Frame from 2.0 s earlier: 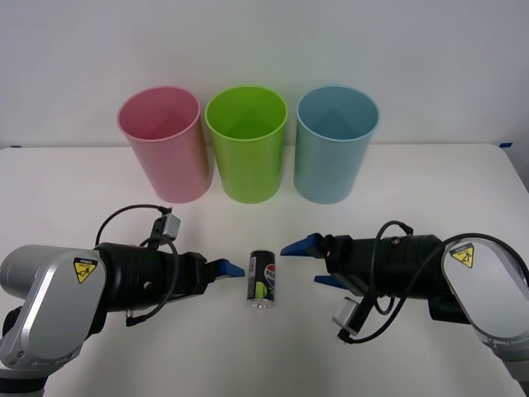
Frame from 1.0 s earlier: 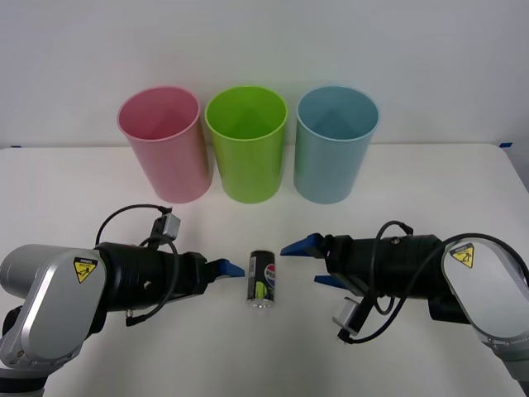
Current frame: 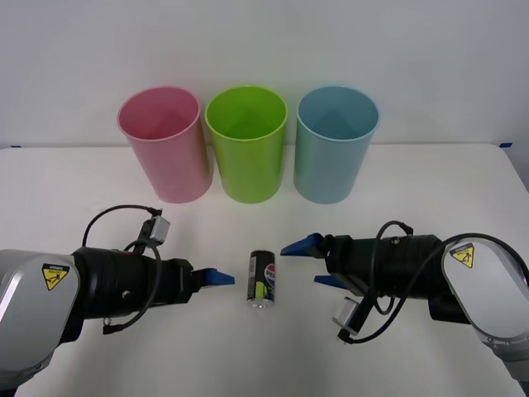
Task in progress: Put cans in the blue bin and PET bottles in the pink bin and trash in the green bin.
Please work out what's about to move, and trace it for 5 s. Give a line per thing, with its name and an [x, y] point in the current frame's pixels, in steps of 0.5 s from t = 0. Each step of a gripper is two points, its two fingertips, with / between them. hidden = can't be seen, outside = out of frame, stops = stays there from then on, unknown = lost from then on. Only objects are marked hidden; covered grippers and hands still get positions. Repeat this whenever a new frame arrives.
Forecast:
left gripper: [235, 280]/[212, 282] [212, 289]/[178, 288] [187, 299]/[146, 293] [158, 313]/[117, 300] [133, 332]/[96, 311] [125, 353]/[94, 332] [125, 366]/[97, 339] [129, 363]/[100, 329] [132, 355]/[101, 318] stops

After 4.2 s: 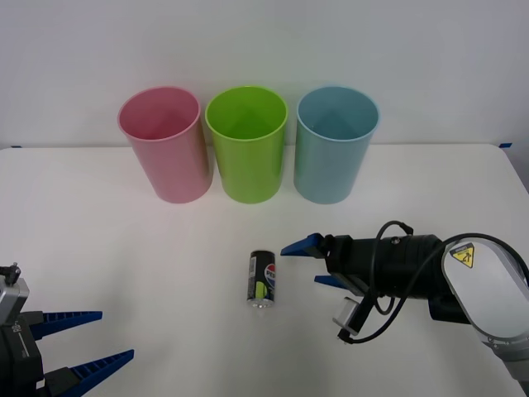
right gripper: [280, 253]/[314, 280] [280, 253]/[314, 280] [280, 253]/[314, 280] [280, 253]/[314, 280] [280, 253]/[314, 280] [272, 259]/[304, 287] [263, 257]/[297, 282] [254, 254]/[291, 275] [243, 251]/[284, 271] [236, 255]/[279, 271] [230, 257]/[273, 271]

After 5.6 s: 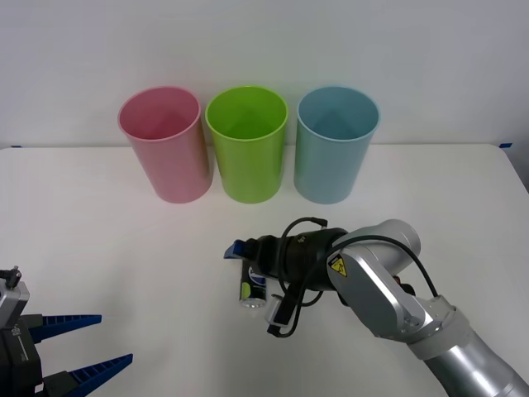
black Pepsi can: [254, 279] [257, 279] [249, 279] [248, 277] [245, 270] [248, 244] [260, 206] [273, 168] [287, 121] [301, 71] [316, 58]
right gripper: [224, 256]/[269, 269] [223, 263]/[270, 272] [234, 267]/[262, 273] [235, 268]/[260, 273] [233, 258]/[256, 266] [239, 228]/[256, 244] [255, 185]/[264, 213] [270, 143]/[273, 182] [289, 101]/[282, 137] [308, 60]/[292, 90] [326, 50]/[308, 79]

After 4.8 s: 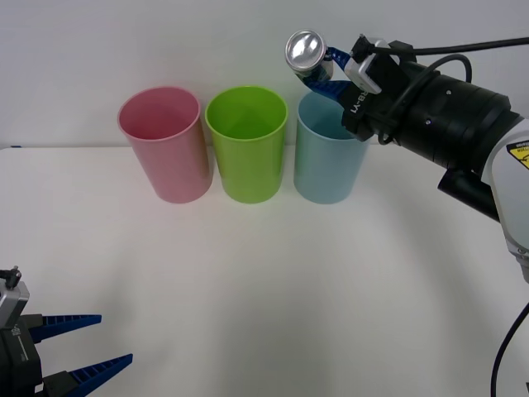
black Pepsi can: [310, 58] [325, 57] [339, 71] [342, 79] [342, 83] [340, 84] [339, 132] hidden hidden hidden hidden
right gripper: [319, 49]/[301, 79] [335, 51]/[318, 79] [349, 67]/[331, 91] [352, 76]/[334, 99] [351, 79]/[334, 102] [349, 81]/[332, 103] [360, 71]/[327, 111] [365, 66]/[323, 114] [358, 60]/[319, 114] [360, 71]/[324, 131] [368, 118]/[337, 183]

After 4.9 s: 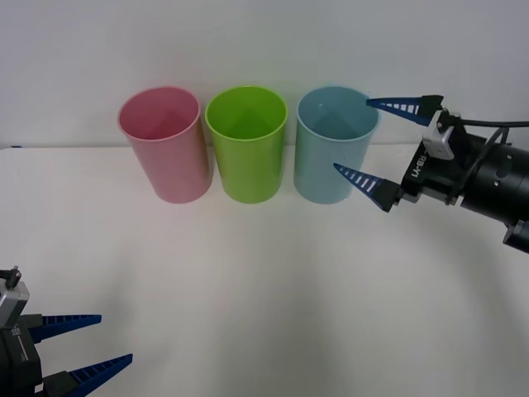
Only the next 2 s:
right gripper: [366, 102]/[333, 165] [372, 165]/[349, 234] [374, 213]/[360, 287] [374, 243]/[367, 317] [378, 262]/[373, 337]

